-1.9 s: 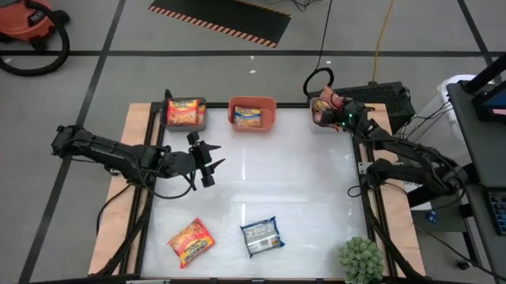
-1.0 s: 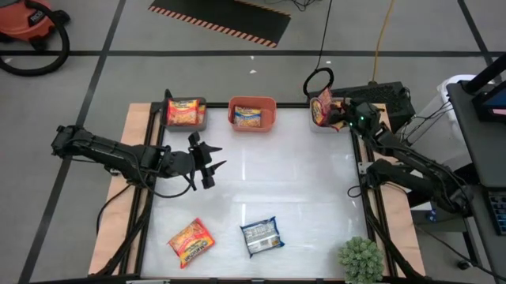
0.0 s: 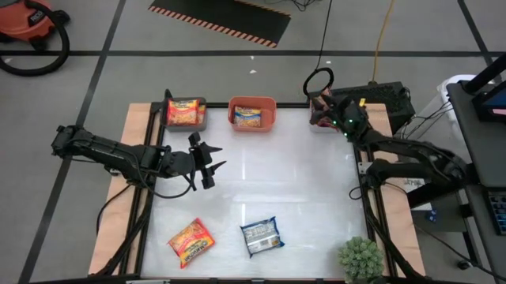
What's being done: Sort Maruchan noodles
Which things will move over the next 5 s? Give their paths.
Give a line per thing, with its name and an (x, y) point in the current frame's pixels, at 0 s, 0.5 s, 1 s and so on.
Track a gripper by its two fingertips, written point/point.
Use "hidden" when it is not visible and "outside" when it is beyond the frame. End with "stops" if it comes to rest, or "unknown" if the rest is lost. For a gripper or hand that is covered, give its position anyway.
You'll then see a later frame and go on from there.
robot's left gripper: (223, 149)/(226, 161) (223, 149)/(226, 161) (223, 151)/(227, 163) (225, 153)/(228, 165) (231, 174)/(233, 186) (236, 212)/(234, 225) (240, 226)/(238, 238) (241, 225)/(240, 237) (244, 226)/(243, 237) (245, 229)/(245, 233) (250, 227)/(249, 227)
robot's right gripper: (313, 95)/(320, 92) (328, 100)/(333, 99) (328, 100)/(332, 99) (326, 108)/(330, 107) (306, 137)/(309, 135) (300, 158)/(302, 156) (291, 173)/(292, 170) (289, 183)/(290, 180) (291, 192)/(292, 189) stops

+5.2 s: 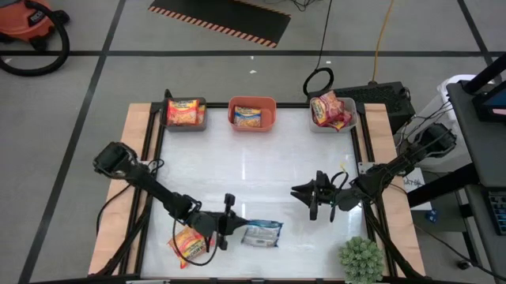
blue noodle packet: (262, 234) (257, 207) (253, 181) (251, 162) (254, 154) (256, 147) (253, 125) (256, 100) (256, 100) (255, 107) (254, 113)
robot's left gripper: (249, 223)/(249, 223) (245, 196)/(245, 196) (243, 167)/(243, 168) (244, 152)/(244, 152) (250, 144)/(250, 144) (249, 142)/(249, 143) (230, 127)/(235, 135) (210, 137)/(216, 146) (206, 140)/(211, 148) (210, 140)/(215, 149) (210, 140)/(215, 149)
robot's right gripper: (291, 193)/(292, 189) (280, 191)/(281, 184) (259, 176)/(263, 162) (251, 162)/(253, 149) (253, 155)/(255, 143) (255, 150)/(256, 143) (259, 135)/(260, 129) (264, 104)/(266, 99) (263, 96)/(266, 91) (260, 106)/(261, 101) (260, 111)/(262, 104)

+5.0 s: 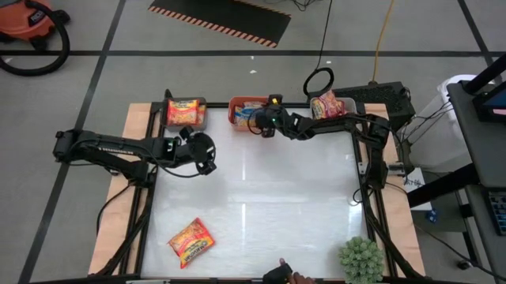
robot's left gripper: (210, 140)/(215, 149) (213, 143)/(218, 152) (214, 145)/(219, 154) (218, 147)/(223, 156) (218, 148)/(223, 156) (219, 147)/(224, 156) (220, 148)/(224, 157) (221, 150)/(225, 158) (214, 163)/(217, 172) (200, 207)/(199, 216) (183, 226)/(183, 239)
robot's right gripper: (260, 111)/(262, 104) (260, 116)/(262, 106) (253, 121)/(256, 111) (256, 119)/(256, 119) (256, 126)/(256, 125) (256, 113)/(256, 113) (253, 117)/(253, 117) (253, 121)/(253, 121) (255, 115)/(255, 115) (262, 130)/(262, 130) (265, 159)/(265, 159)

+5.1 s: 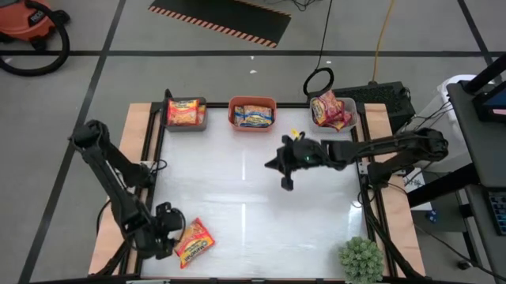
orange noodle packet: (191, 242) (192, 243) (193, 243) (210, 236) (217, 219) (213, 178) (195, 129) (190, 106) (188, 108) stops
robot's left gripper: (179, 227)/(180, 242) (167, 236)/(168, 252) (174, 232)/(175, 248) (190, 232)/(190, 234) (208, 203)/(208, 203) (208, 167)/(208, 167) (185, 120)/(185, 120) (180, 94)/(180, 94) (181, 93)/(181, 93) (178, 98)/(178, 98) (174, 100)/(177, 102)
robot's right gripper: (264, 164)/(264, 164) (266, 180)/(266, 180) (266, 180)/(266, 180) (263, 177)/(263, 177) (262, 173)/(262, 173) (262, 159)/(262, 159) (265, 138)/(265, 138) (268, 127)/(268, 127) stops

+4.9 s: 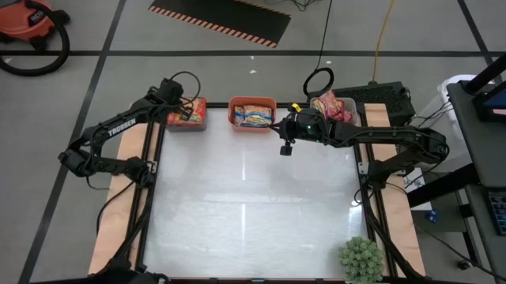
robot's left gripper: (175, 101)/(176, 101) (170, 98)/(178, 103) (172, 97)/(180, 102) (190, 107)/(196, 112) (200, 117)/(202, 123) (202, 131)/(202, 131) (206, 145)/(206, 145) (207, 152)/(207, 152) stops
robot's right gripper: (268, 125)/(268, 125) (269, 126)/(269, 126) (270, 125)/(270, 125) (269, 124)/(269, 124) (272, 127)/(272, 127) (294, 128)/(294, 128) (307, 143)/(307, 143) (307, 148)/(307, 148) (308, 158)/(308, 158) (312, 158)/(312, 158) (315, 166)/(315, 166)

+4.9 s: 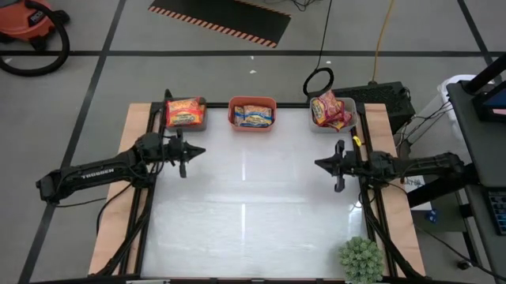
robot's left gripper: (206, 151)/(206, 151) (206, 150)/(206, 150) (206, 150)/(206, 150) (206, 150)/(206, 150) (206, 150)/(206, 150) (206, 148)/(206, 148) (206, 149)/(206, 150) (205, 148)/(205, 148) (206, 157)/(206, 158) (206, 167)/(206, 167) (205, 171)/(205, 171)
robot's right gripper: (315, 163)/(315, 163) (316, 170)/(316, 170) (318, 173)/(318, 173) (317, 167)/(317, 167) stops

